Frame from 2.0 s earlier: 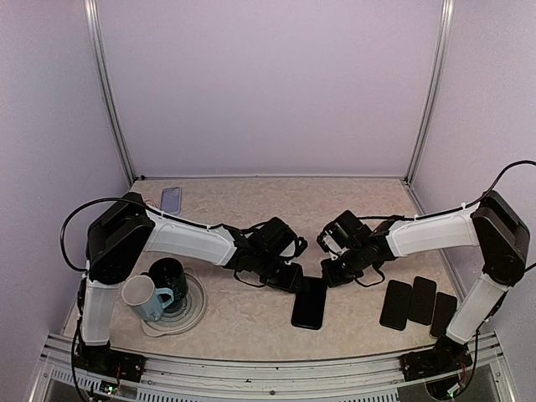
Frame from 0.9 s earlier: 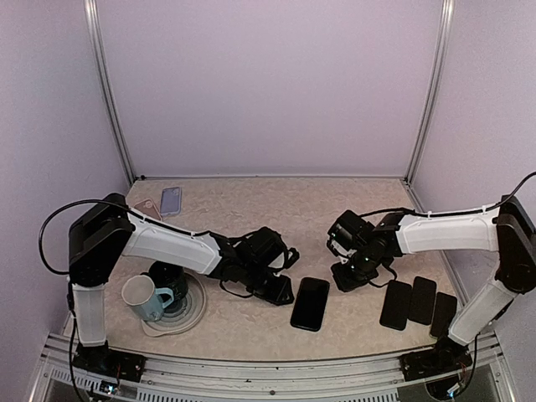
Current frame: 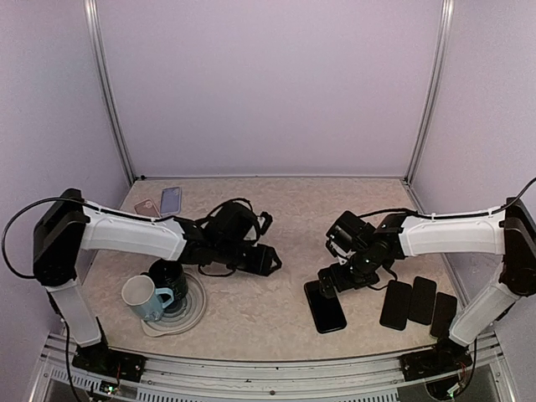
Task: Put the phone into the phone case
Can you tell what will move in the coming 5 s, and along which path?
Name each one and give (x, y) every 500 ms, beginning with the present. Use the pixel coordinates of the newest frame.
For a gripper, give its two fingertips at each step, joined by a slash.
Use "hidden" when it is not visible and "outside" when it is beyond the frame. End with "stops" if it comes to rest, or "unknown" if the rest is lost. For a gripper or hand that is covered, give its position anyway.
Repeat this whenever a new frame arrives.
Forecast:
black phone in black case: (325, 307) (321, 307) (318, 307) (317, 307) (327, 291) (341, 265) (347, 253) stops
lavender phone case: (171, 201) (171, 201) (171, 201) (171, 201) hidden (171, 201) (171, 201) (172, 199) (213, 217) (279, 248) (291, 268)
robot's left gripper: (265, 263)/(280, 265) (250, 244)/(268, 246) (249, 249)/(266, 251) (246, 249)/(264, 252) (222, 217)/(240, 218) (180, 205)/(198, 205) (167, 207)/(185, 206) (176, 209)/(183, 209) (196, 217)/(196, 217) (280, 253)/(280, 253) (297, 303)/(306, 304)
robot's right gripper: (321, 293)/(352, 284) (307, 303)/(339, 294) (302, 305)/(334, 294) (302, 310)/(333, 298) (306, 308)/(329, 297) (335, 251)/(358, 249) (332, 251)/(360, 249) (335, 248)/(364, 245) (342, 238)/(372, 235) (363, 258)/(394, 260) (378, 275)/(410, 284)

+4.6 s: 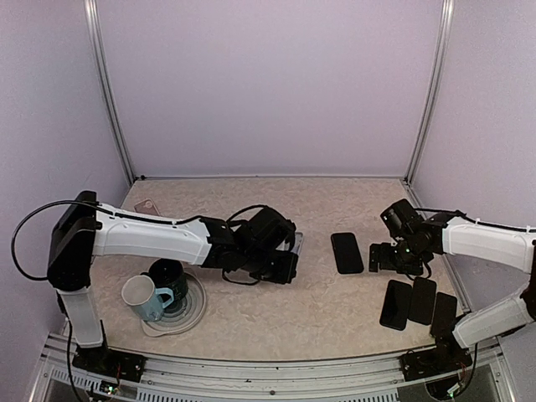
lavender phone case: (291, 254) (291, 272) (291, 286) (291, 286) (291, 286) (291, 286) (296, 290) (302, 291) stops
black smartphone: (396, 305) (396, 305) (395, 304) (383, 307) (370, 311) (368, 314) (368, 314) (344, 304) (304, 285) stops
robot's left gripper: (292, 273)/(293, 273) (298, 303)/(313, 305) (296, 267)/(315, 270) (288, 268)/(306, 271) (269, 273)/(287, 277) (260, 278)/(273, 281) (270, 293)/(278, 297) (283, 305)/(291, 310) (253, 260)/(266, 262) (248, 258)/(262, 260) (249, 261)/(262, 263)
robot's right gripper: (371, 264)/(402, 268) (381, 280)/(412, 290) (381, 288)/(412, 297) (366, 287)/(391, 291) (348, 304)/(378, 300) (347, 315)/(378, 307) (356, 318)/(378, 311) (345, 301)/(368, 295) (290, 283)/(315, 278) (291, 289)/(316, 283) (290, 291)/(315, 286)

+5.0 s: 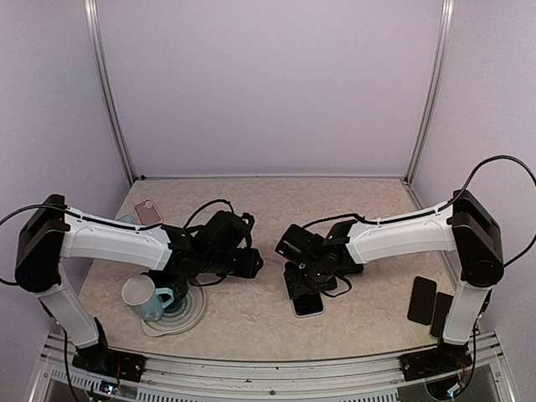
robot's left gripper: (249, 262)/(262, 263) (251, 264)/(264, 266) (264, 268)/(281, 270) (281, 270)/(290, 270) (289, 273)/(295, 273) (289, 279)/(294, 281) (289, 277)/(295, 280) (280, 248)/(295, 250) (283, 274)/(290, 274) (290, 279)/(294, 279) (289, 284)/(292, 284)
robot's right gripper: (290, 291)/(315, 286) (287, 298)/(319, 290) (307, 266)/(327, 263) (307, 273)/(318, 271) (308, 281)/(318, 280) (312, 281)/(319, 280) (316, 276)/(323, 275) (311, 270)/(320, 268) (301, 267)/(305, 267) (293, 271)/(293, 271) (296, 273)/(296, 273)

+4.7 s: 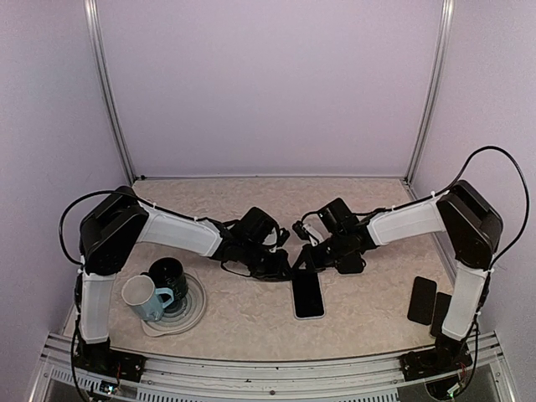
robot's left gripper: (290, 281)/(293, 280) (288, 287)/(290, 287) (290, 281)/(295, 282) (283, 272)/(293, 270) (271, 276)/(285, 271) (270, 275)/(285, 271) (266, 275)/(282, 270) (279, 276)/(291, 268) (292, 270)/(294, 268) (296, 268)/(298, 267) (304, 270)/(306, 272)
robot's right gripper: (295, 273)/(295, 273) (300, 274)/(300, 274) (311, 273)/(318, 271) (307, 276)/(333, 270) (290, 297)/(321, 289) (288, 303)/(320, 291) (292, 302)/(316, 293) (297, 300)/(320, 291) (293, 295)/(316, 286) (299, 282)/(326, 271) (314, 276)/(319, 259)

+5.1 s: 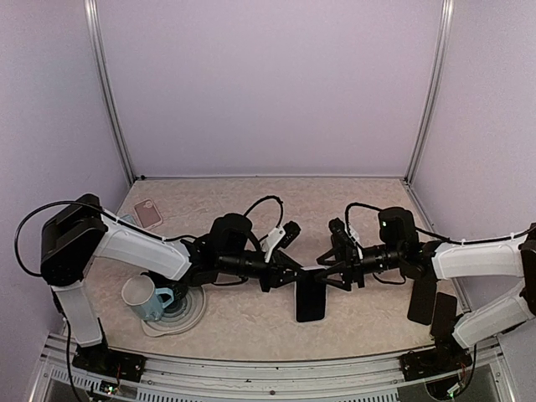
lavender phone case: (311, 294) (310, 296) (310, 297) (311, 293) (311, 269) stops
black smartphone: (311, 295) (310, 297) (310, 298) (311, 294) (311, 269) (310, 265) stops
pink phone case: (148, 214) (148, 214) (148, 214) (148, 214) (148, 214) (148, 214) (148, 214) (148, 214) (148, 214) (148, 214) (161, 217)
robot's left gripper: (303, 272)/(305, 275) (303, 275)/(304, 278) (296, 284)/(300, 296) (304, 289)/(306, 295) (272, 226)/(287, 239) (256, 229)/(273, 240) (245, 222)/(265, 232) (179, 174)/(206, 169) (151, 210)/(173, 206) (156, 216)/(172, 212) (164, 217)/(165, 217)
robot's right gripper: (316, 277)/(318, 261) (318, 277)/(318, 276) (320, 278)/(320, 276) (320, 278)/(320, 275) (317, 244)/(318, 242) (314, 238)/(315, 238) (318, 245)/(320, 245) (320, 232)/(329, 228) (311, 210)/(322, 202) (319, 225)/(330, 218) (319, 223)/(331, 215)

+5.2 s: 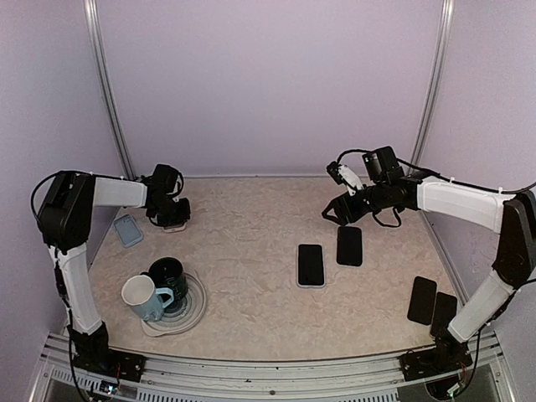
pink phone case: (173, 219) (250, 207) (266, 274) (264, 293) (262, 293) (262, 293) (262, 293) (268, 296) (275, 300) (281, 302) (281, 302)
black smartphone: (422, 300) (422, 300) (422, 300) (421, 300) (416, 298) (392, 293) (386, 294) (377, 288) (360, 281) (313, 288) (284, 297)
robot's left gripper: (186, 220)/(186, 219) (254, 223)/(255, 223) (267, 289)/(268, 289) (266, 304)/(285, 308) (251, 284)/(271, 288) (236, 281)/(256, 284) (233, 285)/(250, 289) (235, 281)/(248, 284) (248, 302)/(260, 308) (245, 285)/(258, 289) (198, 242)/(214, 240)
robot's right gripper: (323, 215)/(337, 206) (354, 222)/(383, 218) (398, 254)/(428, 265) (412, 282)/(440, 297) (403, 284)/(427, 295) (374, 284)/(402, 288) (371, 293)/(396, 293) (369, 294)/(391, 294) (349, 275)/(372, 274) (294, 288)/(320, 282) (268, 301)/(292, 291)

